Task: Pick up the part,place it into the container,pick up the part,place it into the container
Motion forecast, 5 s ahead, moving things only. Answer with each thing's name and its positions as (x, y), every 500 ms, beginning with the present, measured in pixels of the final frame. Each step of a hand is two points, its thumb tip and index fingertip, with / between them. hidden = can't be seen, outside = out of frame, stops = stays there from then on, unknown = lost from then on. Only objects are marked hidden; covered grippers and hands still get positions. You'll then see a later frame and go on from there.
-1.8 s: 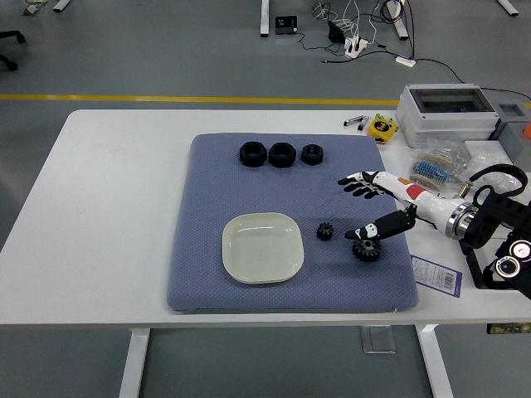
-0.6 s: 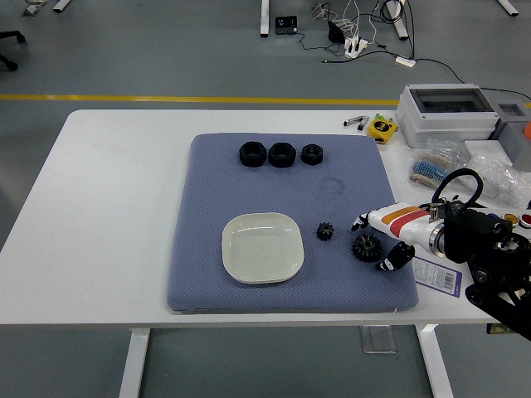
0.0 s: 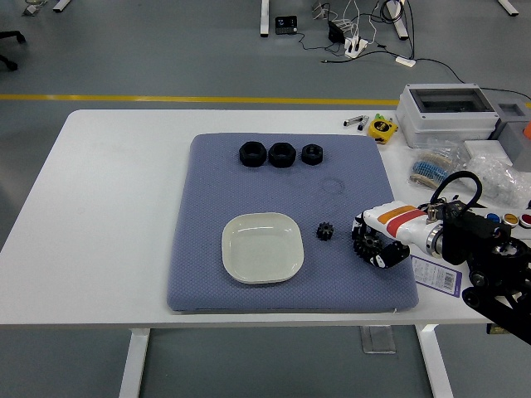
large black gear: (368, 246) (373, 248) (343, 236) (279, 236) (247, 256) (242, 262) stops
small black gear: (325, 231) (325, 231) (325, 231) (325, 231) hidden hidden (325, 231) (325, 231) (326, 231) (327, 232) (319, 217)
black and white robot hand: (370, 260)/(355, 238) (372, 262)/(360, 240) (341, 250)/(328, 235) (279, 252)/(265, 229) (258, 265)/(230, 224) (278, 249)/(253, 202) (312, 233)/(295, 191) (323, 248)/(311, 218) (326, 240)/(315, 226) (328, 242)/(317, 231) (322, 228)/(312, 216)

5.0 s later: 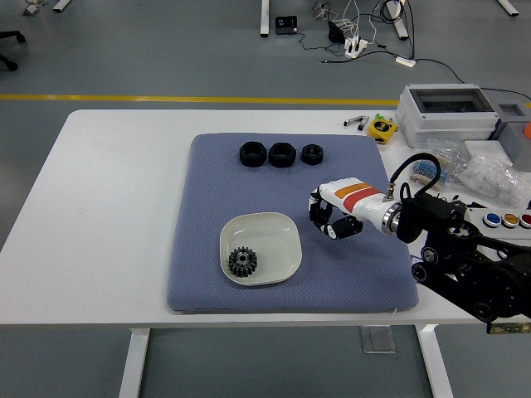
small black gear: (319, 217) (269, 224) (237, 255) stops
black and white robot hand: (322, 228)/(312, 216) (274, 237)/(261, 223) (239, 269)/(225, 255) (243, 269)/(226, 255) (247, 271)/(221, 250) (249, 270)/(217, 239) (253, 232)/(231, 189) (271, 185)/(272, 134) (374, 110)/(347, 109) (433, 114)/(402, 124) (451, 122)/(420, 133)

